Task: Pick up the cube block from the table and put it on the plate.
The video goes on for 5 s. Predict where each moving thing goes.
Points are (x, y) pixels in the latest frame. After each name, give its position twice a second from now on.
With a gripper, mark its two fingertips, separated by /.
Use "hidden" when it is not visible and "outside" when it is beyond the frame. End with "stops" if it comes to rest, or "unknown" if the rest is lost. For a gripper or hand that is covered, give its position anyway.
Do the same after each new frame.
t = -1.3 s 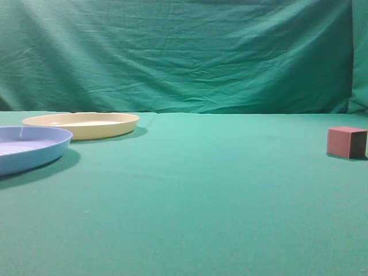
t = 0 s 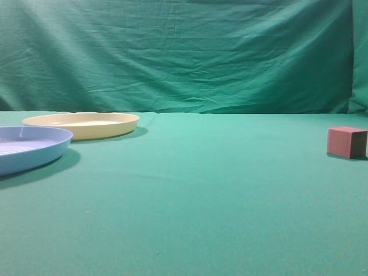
red cube block: (347, 142) (347, 142) (347, 142) (342, 137) (317, 111) (259, 82) (127, 74) (89, 115) (89, 118) stops
robot's right gripper: outside outside outside (326, 110)/outside (321, 154)/(351, 147) (242, 71)/(255, 69) (96, 80)/(109, 78) (71, 112)/(102, 106) (101, 50)/(127, 49) outside outside

